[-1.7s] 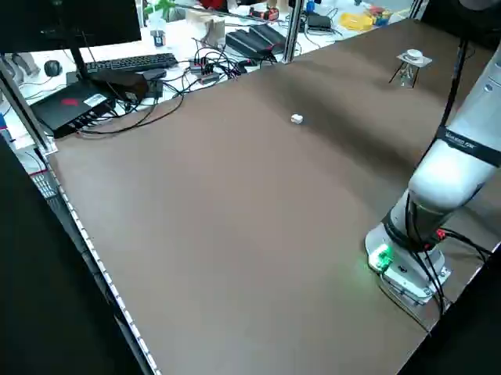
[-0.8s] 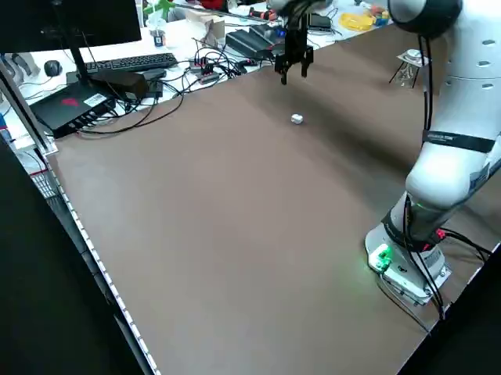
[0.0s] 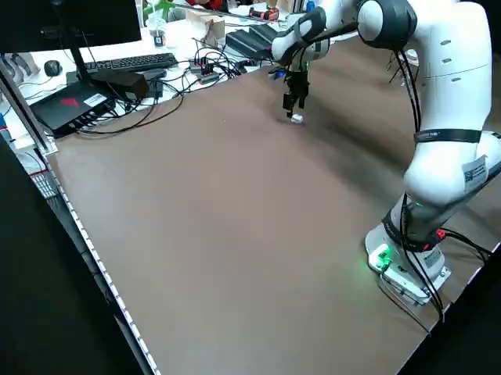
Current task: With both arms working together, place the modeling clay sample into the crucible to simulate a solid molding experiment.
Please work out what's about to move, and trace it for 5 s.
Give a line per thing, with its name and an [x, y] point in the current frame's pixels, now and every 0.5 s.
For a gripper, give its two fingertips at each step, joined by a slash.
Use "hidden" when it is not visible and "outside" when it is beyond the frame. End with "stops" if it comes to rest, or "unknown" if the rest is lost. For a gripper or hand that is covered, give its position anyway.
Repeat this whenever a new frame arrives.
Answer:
white modeling clay: [297, 119] [297, 119] [297, 119] [297, 119] [297, 119] [297, 119] [295, 115] [295, 108] [314, 81] [332, 56] [353, 53]
white crucible dish: [414, 55] [414, 55] [414, 55] [414, 55] [414, 55] [414, 55] [414, 54] [412, 53] [393, 57] [375, 61] [364, 68]
left gripper: [290, 116]/[301, 108] [288, 121]/[299, 112] [289, 124]/[299, 114] [291, 125]/[299, 115] [292, 124]/[299, 116] [294, 123]/[298, 116] [293, 119]/[297, 113] [292, 112]/[296, 106] [311, 85]/[315, 79] [330, 60]/[334, 54] [352, 57]/[355, 52]
right gripper: [423, 40]/[423, 34] [421, 50]/[421, 43] [420, 53]/[420, 47] [419, 54]/[419, 49] [419, 53]/[419, 50] [419, 53]/[419, 50] [418, 52]/[418, 50] [417, 51]/[417, 49] [399, 56]/[398, 53] [382, 61]/[380, 58] [372, 68]/[369, 66]

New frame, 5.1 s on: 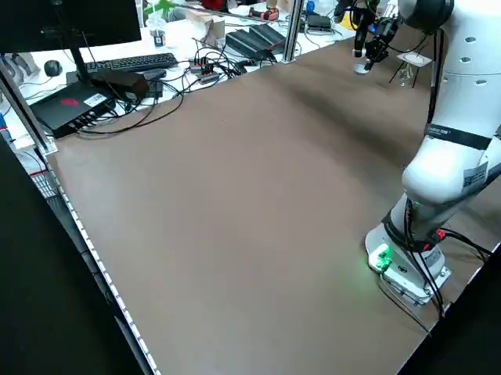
white modeling clay: [359, 52] [359, 54] [360, 56] [360, 58] [359, 61] [359, 60] [363, 57] [368, 53] [385, 44] [403, 39] [415, 45]
white crucible dish: [361, 70] [361, 69] [361, 69] [361, 67] [361, 66] [360, 62] [364, 59] [370, 55] [386, 46] [404, 41] [416, 48]
left gripper: [358, 56]/[360, 51] [359, 57]/[361, 52] [359, 59]/[362, 53] [359, 61]/[361, 56] [358, 63]/[361, 58] [358, 64]/[364, 60] [339, 57]/[350, 51] [311, 46]/[327, 37] [293, 37]/[315, 30] [283, 31]/[310, 28] [279, 27]/[306, 24]
right gripper: [369, 70]/[366, 68] [369, 70]/[366, 68] [369, 69]/[366, 67] [369, 68]/[366, 65] [369, 66]/[366, 64] [368, 63]/[366, 61] [372, 59]/[369, 57] [378, 55]/[375, 53] [393, 45]/[391, 43] [411, 38]/[408, 37] [421, 44]/[419, 42]

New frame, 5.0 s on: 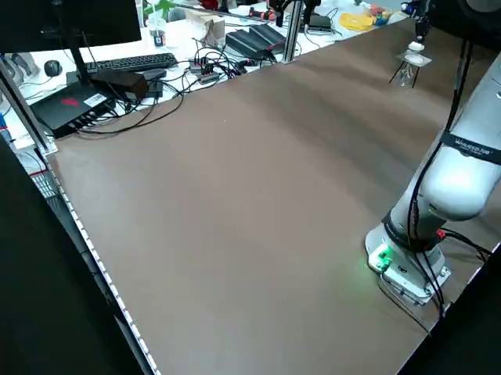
right gripper: [421, 44]/[419, 42] [422, 49]/[420, 47] [422, 50]/[420, 48] [422, 51]/[419, 50] [421, 52]/[418, 51] [422, 50]/[418, 47] [424, 36]/[420, 34] [426, 25]/[421, 23] outside outside outside

